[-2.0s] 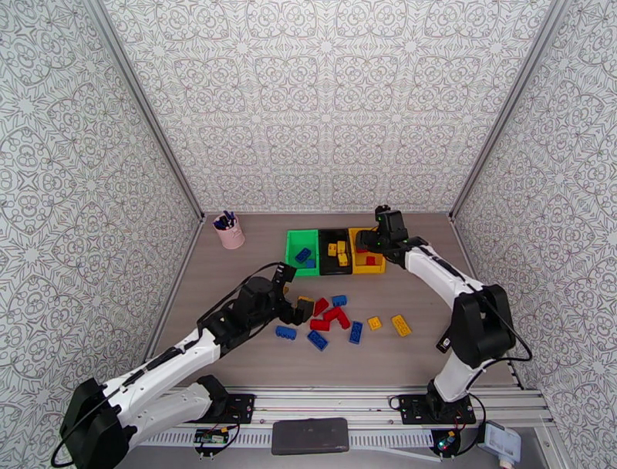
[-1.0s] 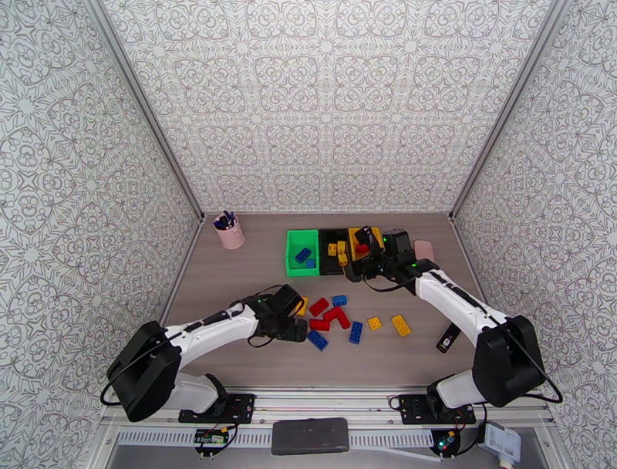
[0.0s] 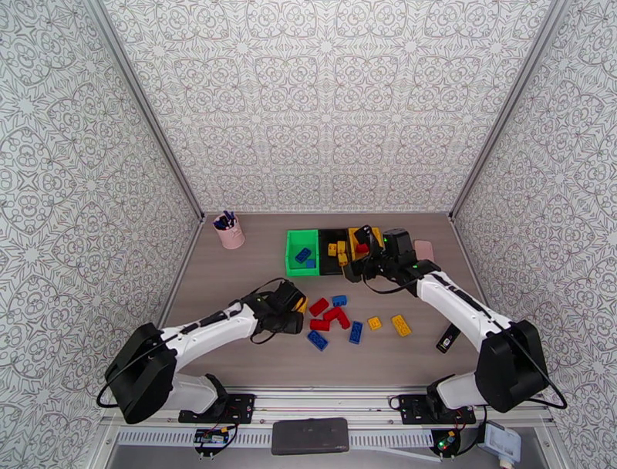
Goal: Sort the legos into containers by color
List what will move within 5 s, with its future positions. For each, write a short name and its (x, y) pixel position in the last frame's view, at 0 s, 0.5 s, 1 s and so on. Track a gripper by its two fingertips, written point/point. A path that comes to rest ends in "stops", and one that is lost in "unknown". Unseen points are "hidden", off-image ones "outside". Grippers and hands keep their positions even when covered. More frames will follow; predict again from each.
short blue lego brick: (339, 300) (339, 300) (339, 300) (339, 300) (339, 300) (339, 300) hidden hidden hidden hidden (310, 246)
left gripper: (280, 322)/(296, 327) (289, 280)/(305, 283) (295, 251)/(313, 253) (291, 255)/(312, 260) (287, 275)/(306, 293) (291, 289)/(308, 315) (292, 289)/(309, 316) (290, 290)/(307, 317) (284, 293)/(303, 319) (279, 290)/(299, 314) (285, 290)/(306, 303)
right gripper: (346, 270)/(363, 247) (343, 271)/(361, 248) (342, 272)/(360, 249) (337, 277)/(357, 262) (329, 289)/(350, 284) (329, 297)/(349, 294) (332, 300)/(347, 297) (321, 283)/(336, 280) (303, 252)/(317, 249) (294, 243)/(314, 239) (310, 254)/(326, 238)

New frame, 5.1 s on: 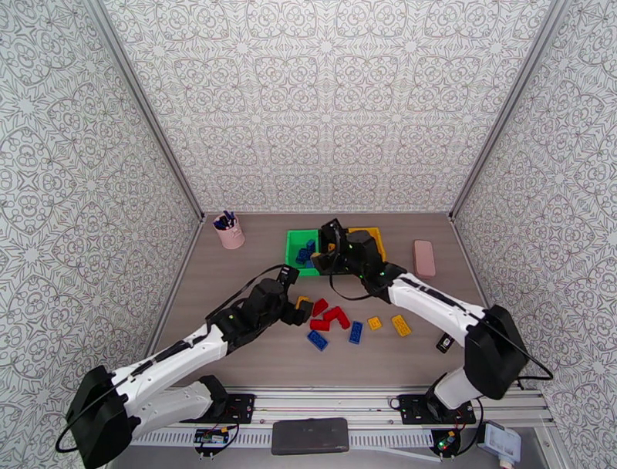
long yellow lego brick: (302, 306) hidden (302, 306) (301, 307) (298, 307) hidden hidden (335, 257) stops
left gripper: (287, 290)/(308, 301) (288, 300)/(309, 305) (291, 301)/(311, 305) (293, 304)/(308, 307) (292, 304)/(305, 307) (299, 287)/(311, 290) (323, 245)/(335, 248) (328, 241)/(341, 244) (320, 242)/(340, 250) (322, 269)/(337, 292) (323, 291)/(335, 321)
right gripper: (314, 257)/(329, 238) (327, 277)/(340, 253) (332, 288)/(343, 261) (333, 290)/(342, 262) (333, 290)/(342, 262) (340, 288)/(353, 262) (346, 282)/(363, 259) (350, 278)/(369, 259) (359, 281)/(381, 266) (368, 300)/(390, 295) (366, 320)/(386, 319)

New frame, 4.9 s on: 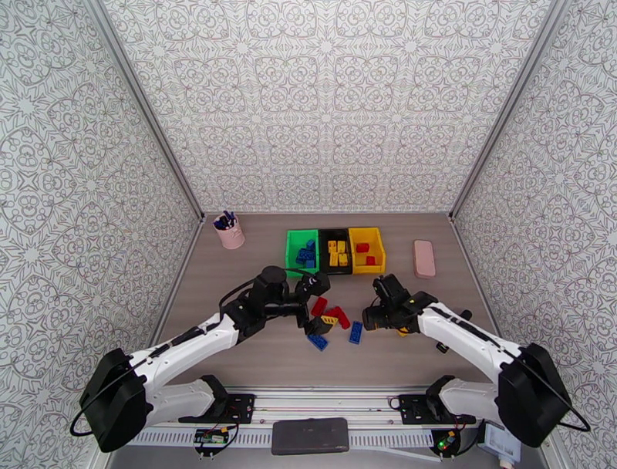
left gripper: (324, 290)/(335, 320) (321, 292)/(333, 322) (319, 293)/(330, 323) (316, 294)/(328, 324) (310, 293)/(324, 320) (304, 292)/(321, 316) (299, 286)/(318, 300) (305, 291)/(325, 299) (312, 299)/(330, 305) (313, 302)/(328, 308) (315, 305)/(326, 310)
right gripper: (366, 321)/(387, 320) (365, 315)/(382, 313) (363, 308)/(378, 306) (362, 301)/(373, 299) (347, 279)/(360, 277) (333, 257)/(347, 254) (334, 251)/(352, 242) (343, 267)/(360, 248) (346, 277)/(362, 255) stops

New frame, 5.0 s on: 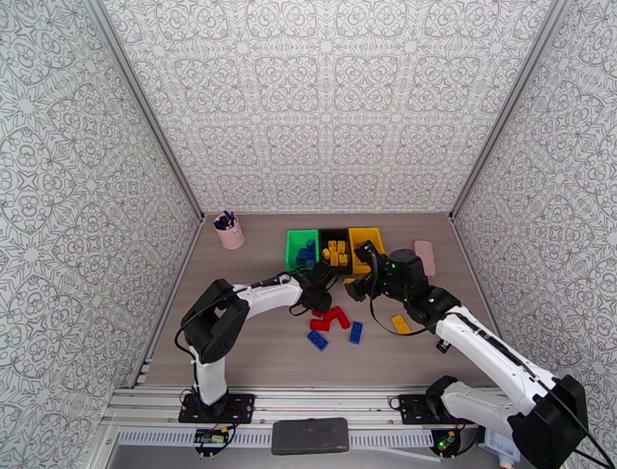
red lego brick: (320, 308) (324, 292) (350, 255) (364, 237) (365, 244) (365, 252) stops
left gripper: (315, 305)/(326, 310) (319, 289)/(331, 292) (345, 255)/(356, 259) (358, 239)/(370, 242) (342, 248)/(357, 257) (323, 259)/(341, 275) (314, 271)/(332, 292) (311, 286)/(327, 311) (308, 301)/(321, 330) (310, 298)/(323, 326) (312, 295)/(326, 322)
right gripper: (347, 282)/(362, 259) (354, 283)/(371, 262) (366, 281)/(385, 263) (373, 282)/(394, 266) (370, 285)/(391, 269) (366, 288)/(387, 271) (358, 297)/(377, 283) (347, 310)/(363, 300) (336, 323)/(349, 318) (343, 311)/(355, 306) (351, 294)/(362, 289)

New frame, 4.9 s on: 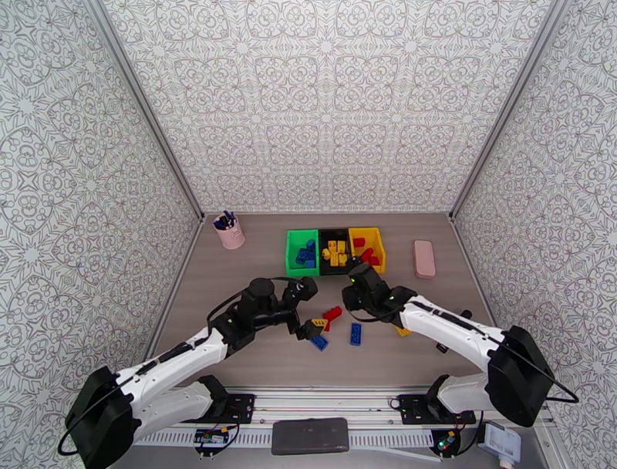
red lego brick: (332, 314) (332, 314) (332, 314) (332, 314) hidden hidden hidden hidden hidden (358, 251) (366, 242)
left gripper: (310, 296)/(325, 323) (318, 290)/(332, 316) (317, 289)/(332, 314) (316, 288)/(332, 312) (324, 290)/(336, 314) (332, 292)/(341, 316) (331, 302)/(338, 317) (334, 299)/(340, 309) (342, 277)/(350, 284) (349, 255)/(360, 260) (359, 243)/(369, 247)
right gripper: (348, 302)/(360, 296) (361, 262)/(372, 260) (359, 249)/(375, 247) (357, 235)/(377, 234) (364, 262)/(385, 253) (371, 288)/(393, 272) (371, 292)/(392, 278) (371, 294)/(393, 281) (373, 291)/(396, 279) stops

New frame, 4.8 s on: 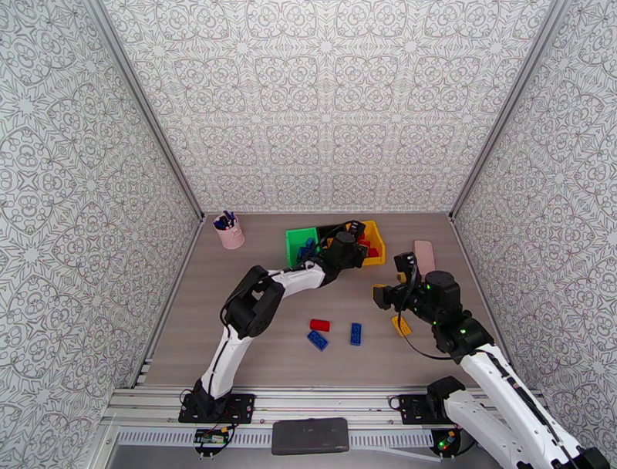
red lego brick: (363, 248) (370, 234) (370, 245) (370, 247) (370, 247) (370, 247) (370, 247) hidden hidden hidden hidden
long yellow lego brick: (401, 325) (401, 325) (401, 325) (401, 325) (401, 325) (399, 326) (396, 326) hidden hidden hidden (335, 250)
left gripper: (356, 248)/(366, 252) (363, 235)/(374, 239) (361, 233)/(376, 238) (346, 242)/(364, 254) (337, 264)/(353, 289) (339, 284)/(349, 316) (334, 286)/(343, 319) (319, 284)/(331, 315) (307, 282)/(322, 311) stops
right gripper: (376, 288)/(400, 276) (376, 288)/(400, 276) (380, 286)/(405, 276) (386, 295)/(411, 288) (385, 310)/(411, 306) (384, 321)/(406, 321) (382, 316)/(396, 316) (364, 294)/(377, 293) (346, 270)/(359, 268) (330, 245)/(344, 243) (326, 239)/(345, 237)

